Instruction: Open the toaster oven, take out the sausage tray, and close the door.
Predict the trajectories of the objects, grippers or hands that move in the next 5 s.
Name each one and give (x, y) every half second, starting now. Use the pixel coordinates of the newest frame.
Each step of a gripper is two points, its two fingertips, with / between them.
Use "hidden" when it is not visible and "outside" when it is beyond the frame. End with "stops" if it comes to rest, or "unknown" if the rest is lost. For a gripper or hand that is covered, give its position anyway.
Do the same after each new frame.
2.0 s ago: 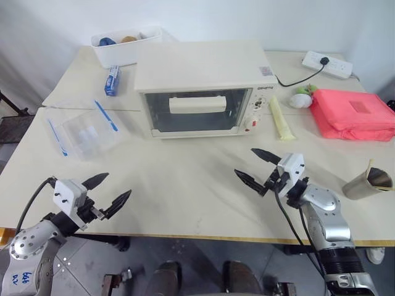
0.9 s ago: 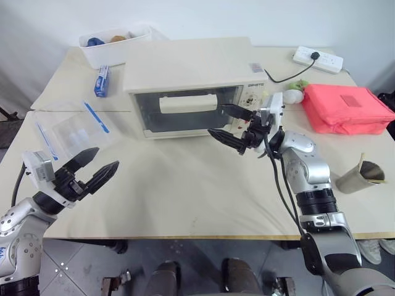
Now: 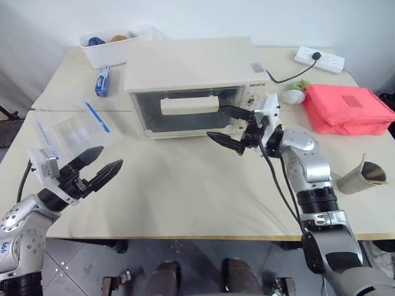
glass toaster oven door with white handle: (188, 112) (188, 120) (191, 128) (190, 136) (190, 146) (191, 157) (188, 157) (185, 157) (180, 158) (175, 158) (176, 157)
metal baking tray: hidden (186, 96) (188, 96) (188, 95) (189, 95) (191, 95) (186, 95) (182, 95) (176, 98) (172, 105) (173, 124)
red sausage: hidden (164, 96) (166, 96) (166, 95) (168, 95) (169, 95) (165, 95) (160, 95) (153, 98) (147, 104) (150, 124)
left gripper: (104, 147)/(123, 160) (109, 144)/(125, 158) (119, 93)/(127, 99) (136, 120)/(140, 124) (147, 142)/(150, 147) (157, 164)/(160, 170) (143, 149)/(153, 161) (135, 135)/(150, 150) (131, 111)/(150, 127) (132, 101)/(150, 117) (131, 107)/(147, 120)
right gripper: (218, 108)/(206, 133) (215, 120)/(204, 150) (216, 132)/(204, 166) (217, 127)/(205, 161) (220, 119)/(206, 151) (222, 112)/(207, 142) (205, 106)/(194, 127) (193, 104)/(188, 116) (183, 105)/(182, 110) (177, 114)/(177, 118) (180, 138)/(182, 143)

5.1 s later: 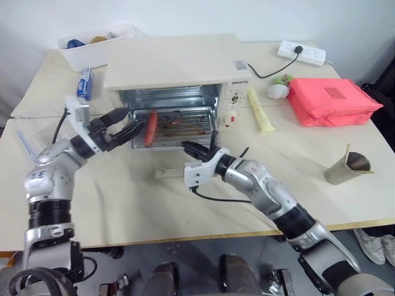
glass toaster oven door with white handle: (177, 157) (180, 157) (184, 156) (186, 155) (189, 155) (191, 146) (192, 127) (193, 111) (196, 111) (199, 110) (202, 110)
metal baking tray: (173, 128) (171, 136) (160, 143) (137, 154) (115, 165) (90, 165) (75, 154) (67, 148) (124, 159) (180, 170) (206, 177)
red sausage: (151, 129) (148, 138) (137, 146) (119, 159) (102, 173) (79, 178) (65, 173) (60, 170) (110, 173) (160, 177) (185, 181)
left gripper: (130, 109)/(146, 121) (131, 130)/(138, 136) (129, 147)/(131, 150) (110, 161)/(113, 165) (92, 176)/(94, 181) (72, 180)/(74, 184) (58, 172)/(60, 177) (51, 167)/(52, 172) (104, 169)/(105, 173) (158, 171)/(157, 175) (172, 173)/(172, 179)
right gripper: (181, 143)/(183, 149) (181, 149)/(184, 155) (187, 152)/(190, 160) (207, 157)/(208, 169) (226, 161)/(226, 178) (235, 155)/(234, 166) (235, 125)/(233, 132) (238, 112)/(237, 115) (262, 142)/(256, 156) (285, 171)/(274, 198) (294, 183)/(281, 214)

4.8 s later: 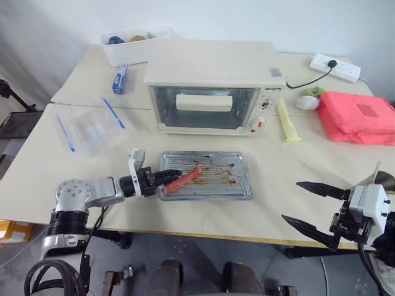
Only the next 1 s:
red sausage: (183, 179) (188, 184) (192, 188)
left gripper: (182, 172)/(181, 176) (156, 173)/(160, 184) (130, 174)/(139, 193)
right gripper: (296, 183)/(282, 215) (292, 182)/(279, 214) (287, 181)/(276, 214)

